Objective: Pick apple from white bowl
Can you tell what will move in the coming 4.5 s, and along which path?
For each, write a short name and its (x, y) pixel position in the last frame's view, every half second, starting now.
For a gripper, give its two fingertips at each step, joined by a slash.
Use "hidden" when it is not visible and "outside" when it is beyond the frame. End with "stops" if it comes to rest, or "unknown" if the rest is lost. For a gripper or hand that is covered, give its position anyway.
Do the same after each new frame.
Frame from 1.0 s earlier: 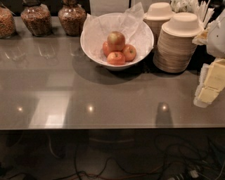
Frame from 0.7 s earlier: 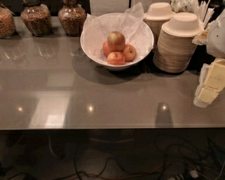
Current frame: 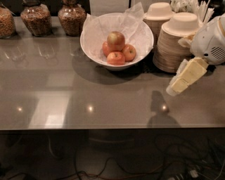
robot gripper: (170, 92)/(180, 42) (151, 77)/(161, 31) (132, 61)/(141, 20) (114, 51)/(125, 14) (106, 51)/(117, 18) (101, 52)/(113, 22) (101, 54)/(113, 25) (104, 55)/(114, 29) (106, 52)/(114, 34) (112, 50)/(119, 33)

